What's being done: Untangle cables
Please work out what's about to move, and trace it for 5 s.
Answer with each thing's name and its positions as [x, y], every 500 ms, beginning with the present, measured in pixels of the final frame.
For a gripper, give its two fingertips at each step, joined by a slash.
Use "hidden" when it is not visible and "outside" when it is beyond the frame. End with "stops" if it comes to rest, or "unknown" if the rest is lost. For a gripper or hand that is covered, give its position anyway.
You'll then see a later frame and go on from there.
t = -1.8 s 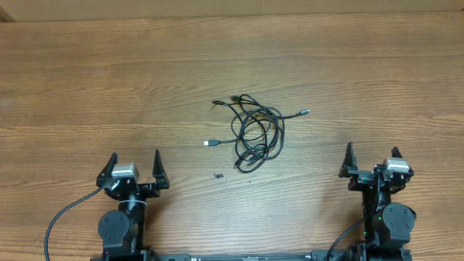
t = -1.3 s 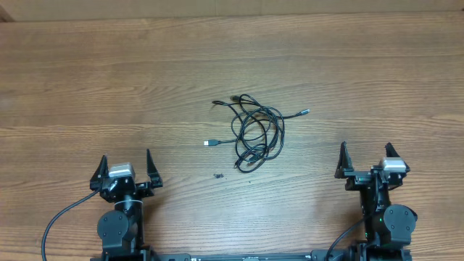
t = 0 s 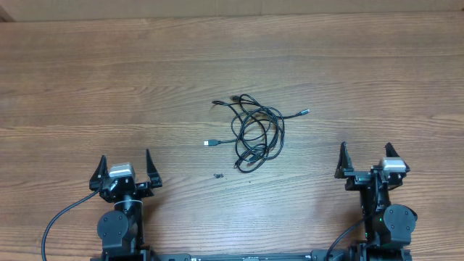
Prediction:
robot's left gripper: [106, 156]/[147, 150] [106, 156]/[147, 150] [106, 156]/[147, 150] [106, 156]/[147, 150] [108, 155]/[148, 150] [99, 157]/[144, 152] [102, 141]/[147, 140] [109, 128]/[152, 129] [123, 125]/[164, 129] [153, 128]/[191, 139] [177, 126]/[212, 141]

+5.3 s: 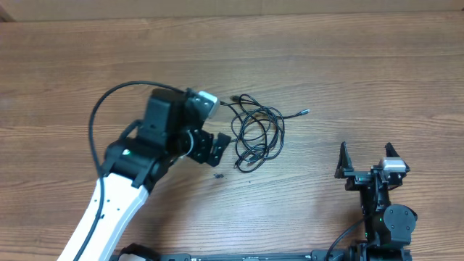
tangled black cables: [257, 133] [257, 133] [257, 133] [257, 133] [257, 133] [257, 133] [257, 133] [257, 133] [257, 133] [254, 131] [246, 126]
robot's left gripper: [197, 122]/[230, 140] [221, 116]/[252, 134] [233, 115]/[262, 132] [233, 115]/[262, 131] [232, 117]/[260, 132] [231, 118]/[259, 132] [230, 122]/[258, 136] [229, 120]/[257, 134] [232, 122]/[252, 132] [234, 124]/[250, 132] [242, 129]/[242, 129]

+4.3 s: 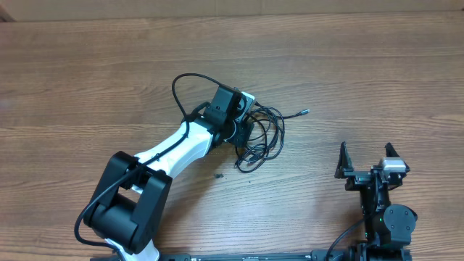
tangled black cables: [257, 133] [250, 128] [242, 123] [236, 120] [239, 128] [247, 138] [259, 148] [269, 146] [269, 135] [266, 125] [270, 126]
robot's left gripper: [234, 123]/[250, 131] [241, 128]/[242, 128] [242, 129]/[242, 129] [222, 99]/[222, 99] [223, 104]/[223, 104] [236, 124]/[236, 124] [256, 140]/[256, 141] [263, 138]/[263, 138] [263, 122]/[263, 122] [253, 101]/[253, 101] [265, 112]/[265, 112]
robot's right gripper: [344, 145]/[385, 144] [344, 145]/[385, 144] [344, 145]/[385, 144] [344, 145]/[385, 144] [344, 145]/[385, 144] [344, 145]/[385, 144] [345, 145]/[386, 145] [344, 142]/[386, 139] [340, 141]/[379, 135] [312, 152]/[338, 132] [305, 140]/[320, 135]

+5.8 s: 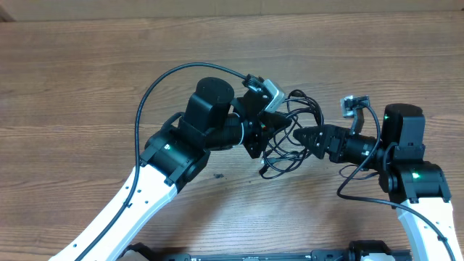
tangled black cables: [292, 135] [289, 134] [285, 133] [291, 131] [291, 131] [282, 134] [275, 140] [272, 136] [275, 125] [270, 123] [264, 129]
robot's left gripper: [290, 121]/[290, 121] [288, 123]/[288, 123] [261, 111]/[261, 111] [229, 95]/[229, 95] [237, 106]/[262, 140] [259, 115]/[271, 150] [260, 110]/[273, 146] [274, 116]/[274, 117] [274, 116]/[274, 116] [266, 118]/[266, 118] [260, 117]/[260, 118]
robot's right gripper: [296, 134]/[307, 135] [307, 133]/[307, 133] [304, 133]/[304, 133] [313, 132]/[313, 132] [311, 130]/[312, 130] [300, 133]/[300, 133] [295, 139]/[295, 139] [290, 141]/[293, 137] [300, 133]/[312, 128] [317, 124]/[332, 124] [312, 126]/[327, 126]

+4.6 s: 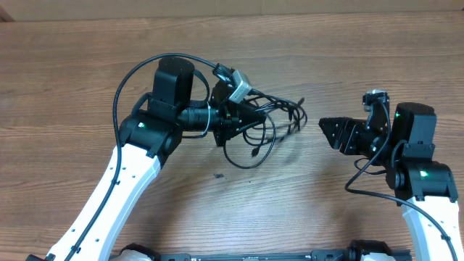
tangled black cables: [268, 123] [262, 130] [275, 143] [277, 141] [278, 133] [281, 136] [281, 141] [281, 146] [279, 139] [273, 133] [272, 132]
robot's left gripper: [265, 117]/[265, 118] [258, 118]/[258, 118] [272, 133]/[272, 133] [277, 129]/[277, 129] [287, 117]/[287, 117] [293, 126]/[293, 126] [295, 131]/[295, 132] [288, 127]/[288, 127] [286, 130]/[286, 130] [279, 99]/[279, 99] [275, 95]/[275, 95]
robot's right gripper: [321, 122]/[338, 123] [310, 127]/[325, 126] [304, 128]/[316, 124] [303, 132]/[314, 129] [298, 137]/[311, 133] [301, 138]/[314, 135] [302, 138]/[318, 136] [303, 135]/[322, 132] [305, 124]/[332, 122] [296, 134]/[316, 129] [297, 133]/[317, 128]

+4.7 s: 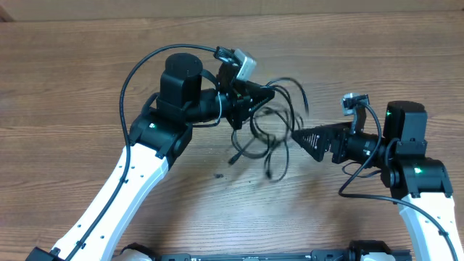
tangled black cables: [270, 128] [274, 134] [277, 140] [281, 144] [284, 137] [288, 125] [289, 123] [282, 132] [277, 143] [274, 141] [257, 123]
robot's left gripper: [273, 93]/[273, 93] [280, 107]/[280, 107] [282, 116]/[282, 116] [288, 120]/[288, 120] [290, 121]/[290, 122] [290, 123]/[290, 123] [288, 122]/[288, 123] [285, 124]/[285, 125] [285, 124]/[285, 124] [280, 117]/[281, 118] [268, 99]/[268, 99]
robot's right gripper: [295, 135]/[314, 130] [302, 129]/[324, 126] [304, 124]/[328, 120] [306, 120]/[315, 116] [310, 116]/[310, 116] [312, 98]/[312, 98] [312, 87]/[312, 87] [315, 79]/[315, 79] [302, 99]/[326, 73] [307, 101]/[336, 89] [302, 130]/[327, 125]

